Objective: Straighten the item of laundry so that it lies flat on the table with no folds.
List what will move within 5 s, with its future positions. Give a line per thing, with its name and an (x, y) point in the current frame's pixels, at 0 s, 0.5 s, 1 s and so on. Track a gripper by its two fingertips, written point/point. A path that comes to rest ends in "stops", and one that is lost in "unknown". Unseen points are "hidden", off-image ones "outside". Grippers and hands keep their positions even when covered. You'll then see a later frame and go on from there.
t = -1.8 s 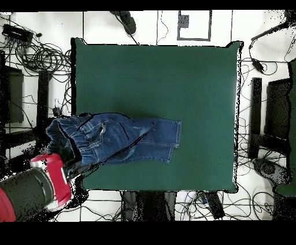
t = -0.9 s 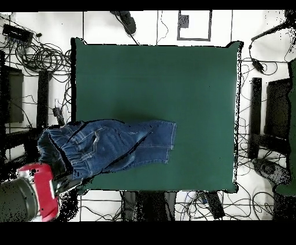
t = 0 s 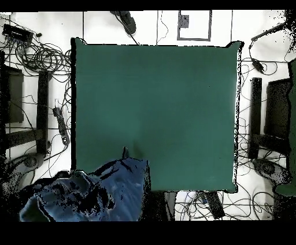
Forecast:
blue denim jeans: (95, 193) (169, 205) (224, 213) (240, 213) (254, 212) (258, 203) (259, 202) (259, 198) (262, 196) (264, 193) (266, 189)

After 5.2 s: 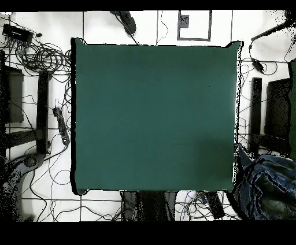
blue denim jeans: (267, 187) (267, 186) (263, 185) (254, 176) (241, 170) (222, 164) (211, 161) (206, 162) (199, 164) (193, 164) (191, 164)
gripper: outside outside outside (281, 194)/(281, 194) (264, 184)/(264, 184) (232, 176)/(232, 176) (208, 176)/(208, 176) (190, 187)/(190, 187) (168, 187)/(168, 187) (167, 188)/(167, 188) (170, 189)/(170, 189)

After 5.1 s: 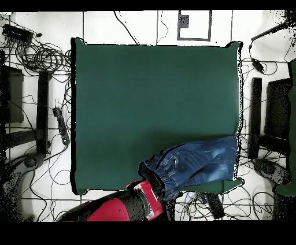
blue denim jeans: (191, 164) (188, 163) (186, 163) (184, 163) (177, 162) (165, 160) (158, 157) (155, 156) (146, 157) (138, 155) (130, 147)
gripper: (170, 189)/(170, 189) (161, 186)/(161, 186) (150, 184)/(150, 184) (146, 181)/(146, 181) (133, 182)/(133, 182) (119, 178)/(119, 178) (113, 167)/(116, 179) (109, 175)/(109, 175) (99, 177)/(99, 177) (95, 177)/(95, 177) (92, 167)/(95, 181)

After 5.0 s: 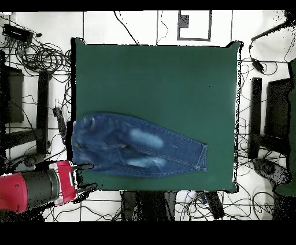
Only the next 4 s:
gripper: (92, 167)/(95, 182) (89, 166)/(91, 181) (92, 171)/(95, 186) (134, 190)/(135, 206) (166, 186)/(165, 200) (173, 173)/(173, 185) (169, 169)/(170, 180) (165, 165)/(166, 176) (157, 166)/(159, 176)

